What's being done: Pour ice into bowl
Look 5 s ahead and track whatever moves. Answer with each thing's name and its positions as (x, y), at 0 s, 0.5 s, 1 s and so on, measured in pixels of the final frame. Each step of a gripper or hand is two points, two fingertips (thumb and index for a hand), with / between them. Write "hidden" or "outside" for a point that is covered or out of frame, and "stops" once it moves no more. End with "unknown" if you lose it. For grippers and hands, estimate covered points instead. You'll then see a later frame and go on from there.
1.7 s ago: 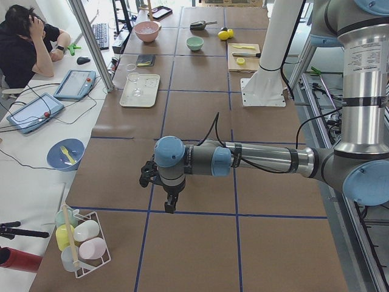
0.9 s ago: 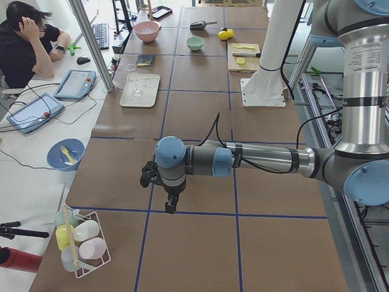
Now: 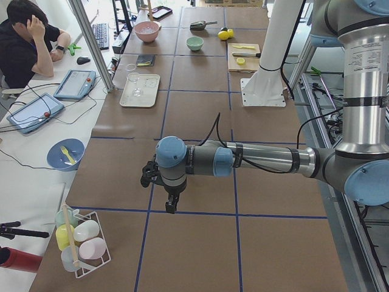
green bowl: (194, 43) (194, 43) (194, 43) (194, 43) (195, 44) (192, 47) (188, 56) (189, 76) (189, 95) (189, 104) (189, 105)
human hand on the left: (28, 23)/(33, 16) (37, 23)/(44, 18) (46, 22)/(55, 20) (39, 26)/(44, 22) (36, 28)/(39, 23) stops
robot's right gripper: (193, 7)/(190, 3) (193, 21)/(189, 18) (194, 38)/(191, 34) (195, 41)/(193, 37) (194, 41)/(193, 39) (191, 41)/(191, 41) (185, 49)/(185, 49) (186, 66)/(186, 66) (189, 87)/(189, 87) (189, 96)/(189, 94) (181, 89)/(183, 83)

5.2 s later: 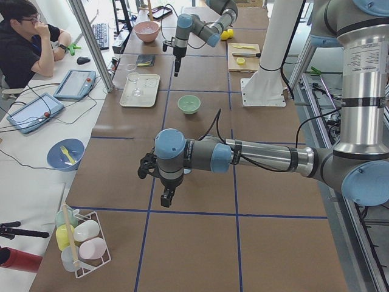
robot's left gripper: (169, 203)/(177, 183) (157, 195)/(169, 176) (141, 176)/(158, 163) (147, 158)/(162, 144) (163, 154)/(171, 139) (180, 161)/(185, 145) (189, 167)/(191, 151) (190, 171)/(192, 155) (186, 172)/(188, 157) stops
robot's right gripper: (176, 77)/(177, 70) (172, 43)/(169, 38) (179, 21)/(174, 17) (190, 8)/(187, 4) stops

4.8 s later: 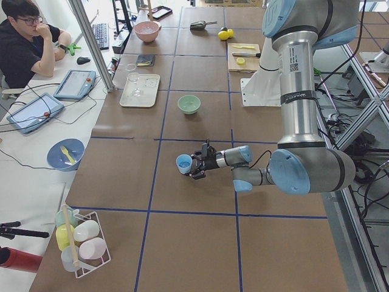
light blue cup: (184, 164) (184, 164) (184, 164) (184, 163) (183, 163) (182, 160) (181, 144) (181, 128) (179, 118) (178, 111) (178, 109)
robot's left gripper: (185, 174)/(187, 159) (184, 174)/(185, 160) (181, 172)/(183, 157) (180, 172)/(182, 157) (180, 173)/(181, 159) (178, 170)/(180, 159) (176, 153)/(180, 144) (174, 133)/(179, 128) (172, 123)/(177, 119) (170, 111)/(176, 111) (170, 109)/(176, 112)

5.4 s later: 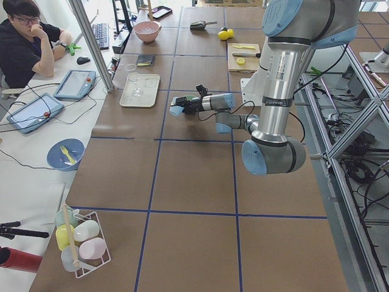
light blue cup: (178, 106) (181, 104) (183, 102) (183, 101) (183, 101) (183, 97) (183, 92) (184, 87) (186, 87) (187, 92) (183, 116)
robot's left gripper: (171, 106)/(176, 111) (176, 100)/(180, 108) (178, 97)/(181, 106) (179, 95)/(181, 106) (179, 95)/(181, 106) (179, 95)/(180, 106) (178, 89)/(180, 99) (178, 85)/(181, 92) (180, 87)/(186, 85) (181, 96)/(186, 89) (175, 123)/(178, 114)

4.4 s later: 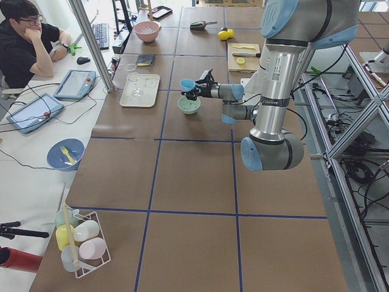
light blue cup: (188, 86) (184, 111) (180, 135) (177, 156) (177, 161) (177, 163) (178, 163) (179, 165) stops
robot's left gripper: (181, 93)/(187, 86) (177, 117)/(180, 108) (172, 144)/(175, 133) (172, 165)/(173, 153) (172, 172)/(174, 161) (173, 171)/(174, 160) (174, 171)/(175, 160) (175, 172)/(177, 158) (175, 172)/(177, 157) (174, 162)/(178, 147) (161, 155)/(170, 143)

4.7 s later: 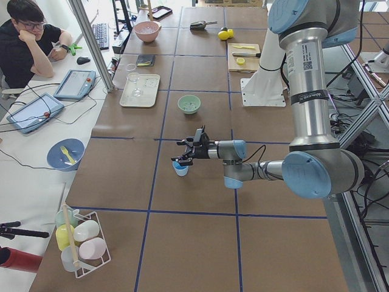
human hand on the left: (19, 35)/(22, 31) (19, 35)/(22, 31) (19, 35)/(21, 31) (18, 35)/(21, 31) (18, 35)/(21, 31) (23, 33)/(25, 28) (28, 30)/(31, 24) (33, 28)/(35, 21) (35, 28)/(37, 22) (33, 27)/(35, 21) (30, 26)/(32, 18)
robot's left gripper: (171, 158)/(176, 144) (154, 156)/(164, 145) (130, 171)/(146, 160) (139, 198)/(149, 179) (163, 210)/(167, 187) (168, 208)/(171, 185) (169, 206)/(174, 184) (170, 207)/(178, 186) stops
robot's right gripper: (198, 5)/(196, 1) (196, 4)/outside (194, 2)/outside (191, 4)/(187, 0) (188, 11)/(184, 9) (184, 27)/(181, 26) (186, 46)/(183, 44) (190, 65)/(188, 61) (186, 90)/(186, 83) (185, 98)/(185, 91) (187, 98)/(187, 96)

